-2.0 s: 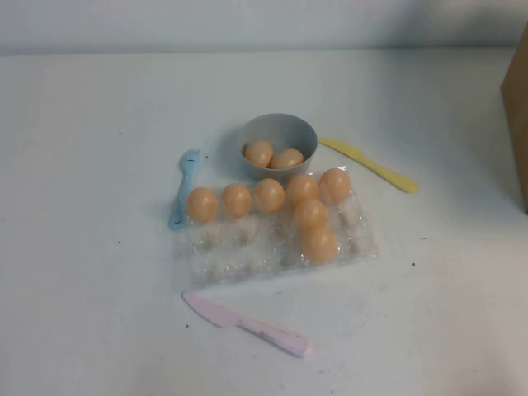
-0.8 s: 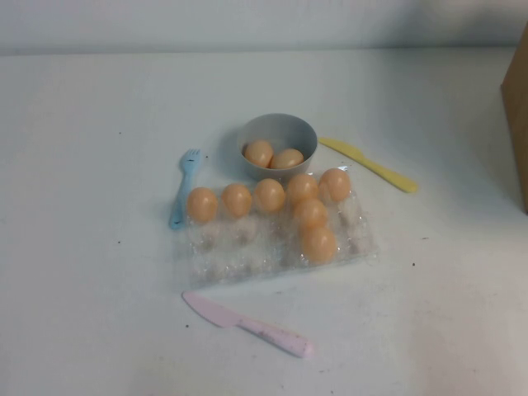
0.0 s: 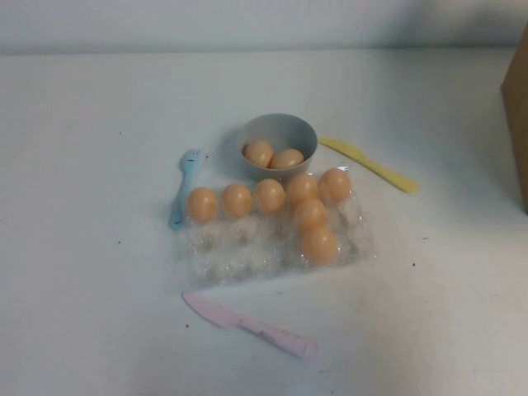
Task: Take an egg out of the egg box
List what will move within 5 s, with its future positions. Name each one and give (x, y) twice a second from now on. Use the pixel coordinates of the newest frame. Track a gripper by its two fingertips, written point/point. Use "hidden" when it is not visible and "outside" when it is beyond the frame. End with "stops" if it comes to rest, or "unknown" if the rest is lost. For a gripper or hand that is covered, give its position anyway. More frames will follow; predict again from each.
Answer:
robot's right gripper: outside (491, 221)/(491, 221) (401, 199)/(405, 197) (304, 237)/(338, 218) (306, 251)/(340, 233) (308, 261)/(337, 248) (297, 243)/(328, 230) (292, 239)/(323, 225) (295, 242)/(323, 230) (306, 230)/(334, 217) (309, 247)/(336, 233)

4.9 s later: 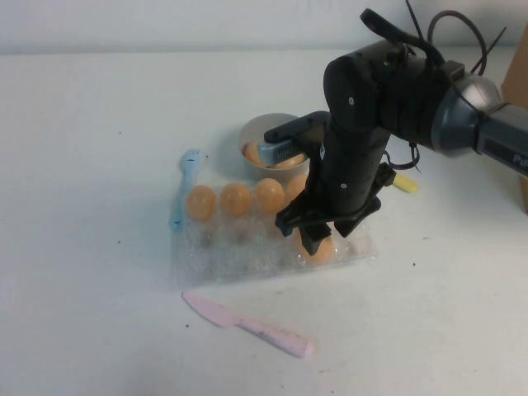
brown egg: (316, 246) (316, 246) (314, 246) (313, 246) hidden hidden hidden (293, 136) stops
clear plastic egg box: (272, 229) (272, 229) (271, 229) (269, 229) (266, 227) (263, 226) stops
robot's right gripper: (310, 246)/(338, 232) (302, 243)/(330, 230) (306, 257)/(330, 245) (301, 240)/(323, 229) (323, 169)/(347, 154) (288, 130)/(309, 117) (275, 123)/(295, 114) (266, 134)/(292, 121) (298, 41)/(299, 41) (366, 17)/(366, 17) outside

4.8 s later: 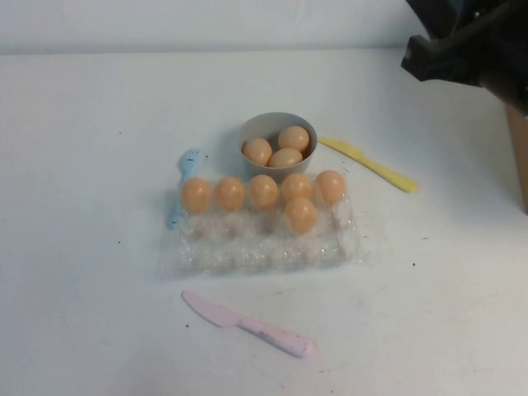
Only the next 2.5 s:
robot's right gripper: outside (499, 32)/(499, 32) (501, 130)/(501, 130) outside outside outside

